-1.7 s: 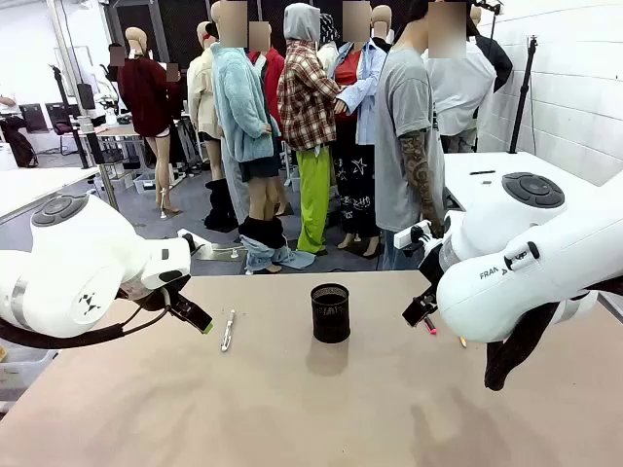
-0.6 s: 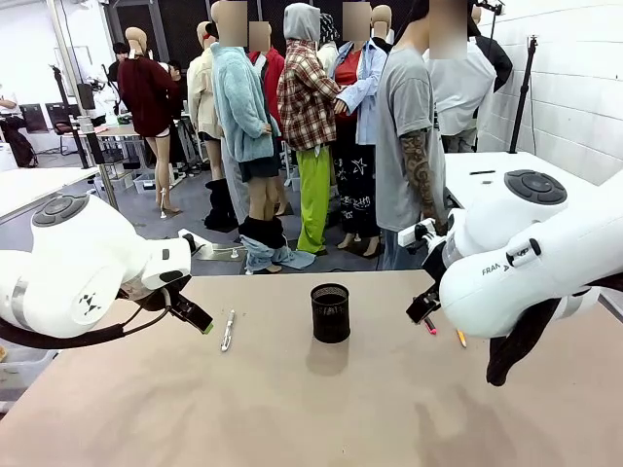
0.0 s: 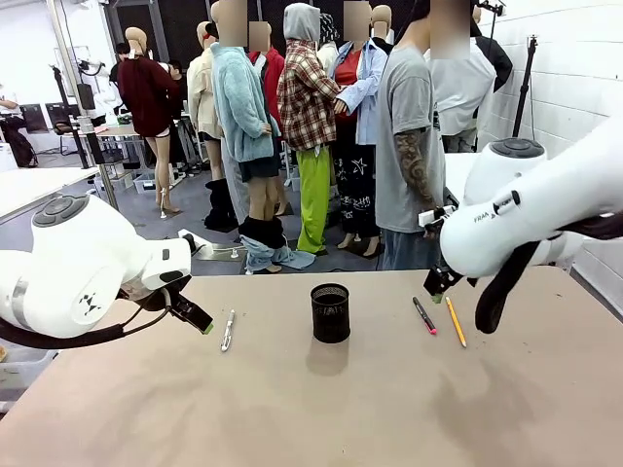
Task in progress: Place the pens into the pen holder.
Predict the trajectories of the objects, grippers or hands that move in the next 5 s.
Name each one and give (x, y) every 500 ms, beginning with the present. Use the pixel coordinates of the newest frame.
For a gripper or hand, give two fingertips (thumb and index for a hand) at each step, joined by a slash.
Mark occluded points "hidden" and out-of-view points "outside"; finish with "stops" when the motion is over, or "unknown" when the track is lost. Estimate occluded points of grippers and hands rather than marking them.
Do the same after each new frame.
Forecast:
yellow pencil: (457, 322) (457, 322) (457, 322) (457, 322) (460, 322) (461, 322) (438, 295) (397, 258) (355, 247) (332, 250) (318, 255)
robot's right gripper: (469, 286)/(434, 300) (469, 291)/(435, 302) (474, 300)/(439, 308) (478, 312)/(446, 319) (467, 317)/(453, 320) (459, 321)/(456, 322) (438, 295)/(435, 296) (394, 255)/(392, 256) (342, 236)/(340, 236) (318, 240)/(317, 240) (315, 251)/(314, 251)

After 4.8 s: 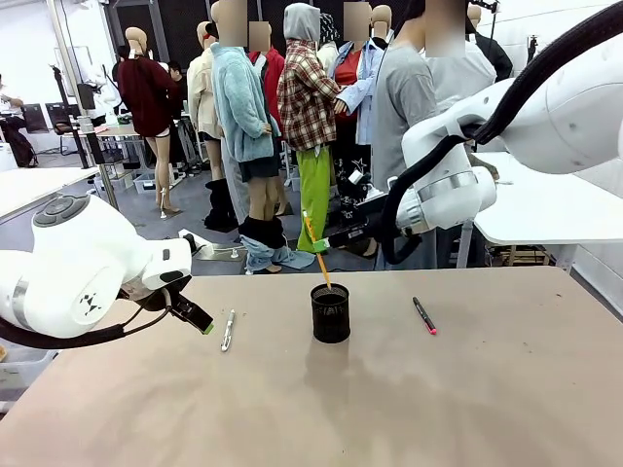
yellow pencil: (317, 251) (318, 262) (319, 273) (319, 283) (319, 294) stops
hand on the left: (494, 172)/(498, 180) outside outside outside outside outside outside outside (482, 124)/(488, 129) (492, 125)/(498, 130) (492, 126)/(498, 133)
robot's right gripper: (315, 248)/(314, 248) (315, 257)/(314, 257) (317, 269)/(316, 269) (320, 275)/(317, 279) (351, 250)/(343, 257) (400, 231)/(384, 240) (435, 268)/(414, 276) (417, 275)/(393, 283) (433, 290)/(402, 300) (437, 307)/(405, 315) (434, 316)/(411, 323)

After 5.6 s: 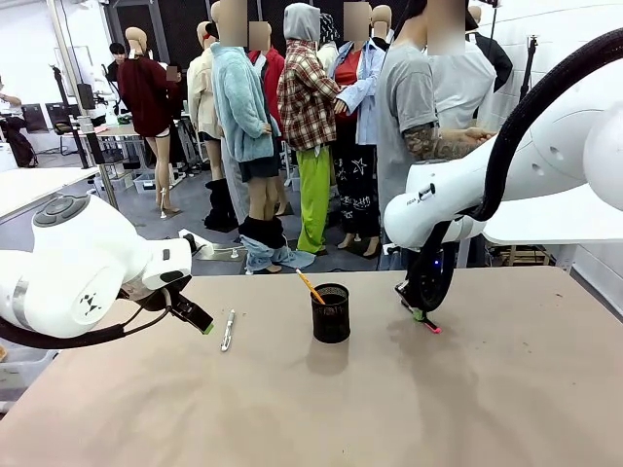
black pen with pink end: (421, 316) (401, 292) (370, 276) (339, 260) (323, 263) (319, 277) (321, 287) (326, 310) stops
yellow pencil: hidden hidden hidden hidden hidden hidden hidden (386, 151) (331, 160) (315, 166) (321, 158)
hand on the left: (489, 131)/(494, 137) outside outside (495, 138)/(499, 145) (489, 146)/(493, 153) (471, 155)/(475, 161) (428, 143)/(432, 151) (390, 146)/(395, 153) (338, 155)/(346, 166) (322, 163)/(332, 187) (328, 152)/(333, 165)
hand on the right: outside outside outside outside outside outside outside (395, 151)/(387, 163) (349, 167)/(341, 178) (323, 161)/(311, 173) (329, 161)/(316, 174)
robot's right gripper: (421, 318)/(417, 319) (401, 292)/(398, 293) (363, 253)/(360, 254) (332, 250)/(331, 250) (318, 269)/(317, 269) (319, 278)/(317, 279) (320, 282)/(319, 283) (334, 269)/(328, 274) (400, 241)/(384, 250) (474, 251)/(444, 261) (501, 265)/(466, 275)

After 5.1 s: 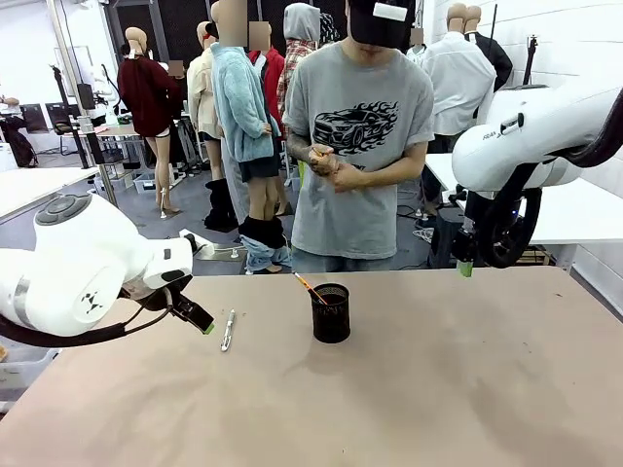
white and grey pen: (228, 331) (228, 331) (228, 331) (228, 331) (229, 331) (230, 326) (233, 315) (237, 304) (244, 294) (232, 282) (173, 257)
yellow pencil: (322, 157) (292, 169) (261, 182) (264, 179) (268, 177) (279, 175) (303, 176) (312, 173) (297, 164) (313, 229) (330, 275)
dark pen with blue end: hidden hidden (263, 187) hidden hidden hidden hidden (314, 179) (302, 172) (318, 237) (323, 290)
black pen with white tip: hidden hidden hidden hidden hidden hidden hidden hidden (296, 167) (315, 234) (328, 284)
hand on the left: (329, 150)/(333, 161) (295, 160)/(299, 172) (262, 169)/(266, 184) (269, 169)/(275, 183) (277, 169)/(284, 182) (289, 169)/(297, 181) (309, 170)/(317, 182) (314, 168)/(323, 180) (300, 159)/(309, 173) (320, 228)/(322, 243) (334, 272)/(332, 294)
hand on the right: (330, 161)/(317, 174) (304, 172)/(293, 190) (278, 182)/(268, 206) (279, 180)/(267, 201) (279, 179)/(265, 196) (288, 178)/(275, 193) (309, 179)/(299, 195) (325, 184)/(317, 202) (331, 194)/(325, 216) (338, 202)/(334, 225) (341, 208)/(338, 231)
robot's left gripper: (209, 329)/(180, 311) (225, 321)/(193, 309) (237, 330)/(202, 320) (240, 334)/(206, 325) (238, 336)/(215, 332) (230, 335)/(224, 334) (235, 329)/(231, 328) (241, 307)/(237, 306) (247, 299)/(246, 298) (242, 295)/(242, 294) (174, 264)/(175, 263)

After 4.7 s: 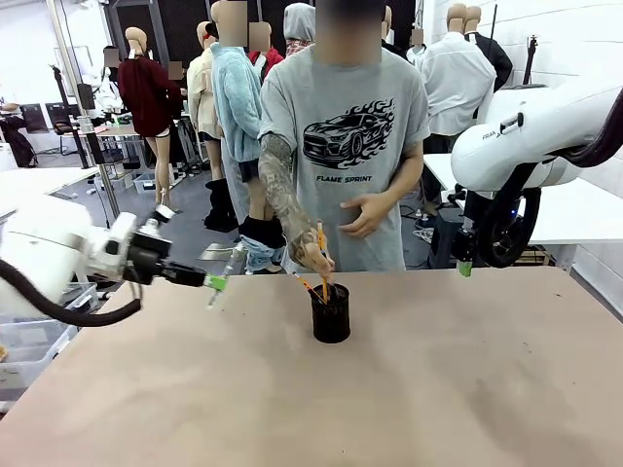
white and grey pen: (225, 276) (155, 249) (159, 245) (200, 237) (242, 228) (290, 232) (327, 244) (332, 248) (338, 259) (334, 277) (328, 295)
yellow pencil: (323, 263) (334, 283) (343, 299) stops
dark pen with blue end: (327, 270) (323, 300) (329, 315) stops
black pen with white tip: (324, 268) (330, 293) (334, 307) stops
hand on the left: (331, 263)/(330, 278) (332, 270)/(328, 292) (315, 248)/(302, 265) (290, 256)/(281, 272) (265, 264)/(259, 278) (261, 267)/(256, 281) (271, 266)/(267, 280) (277, 266)/(273, 280) stops
hand on the right: (341, 205)/(338, 229) (341, 211)/(339, 233) (344, 222)/(344, 244) (353, 243)/(356, 261) (363, 263)/(368, 278) (373, 270)/(378, 284) (381, 269)/(386, 283) stops
robot's left gripper: (226, 286)/(226, 286) (145, 256)/(147, 254) (164, 240)/(165, 238) (222, 221)/(223, 220) (250, 231)/(250, 230) (302, 242)/(302, 240) (332, 256)/(332, 254) (334, 258)/(334, 256) (342, 268)/(341, 266) (340, 276)/(340, 274) (341, 278)/(340, 273)

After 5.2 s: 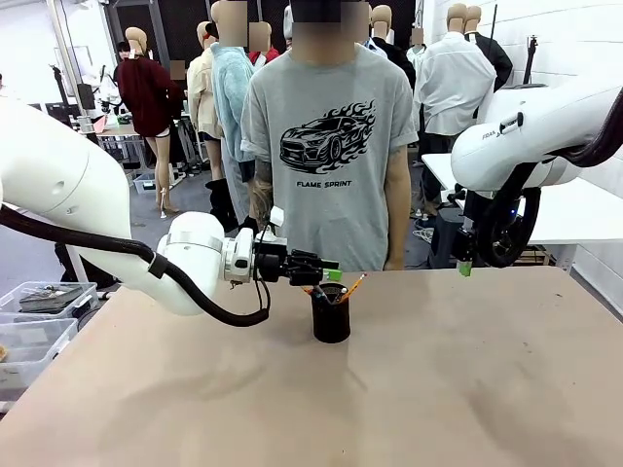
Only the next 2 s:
robot's left gripper: (342, 277)/(340, 269) (334, 251)/(331, 238) (267, 217)/(262, 207) (206, 248)/(195, 239) (173, 279)/(151, 269)

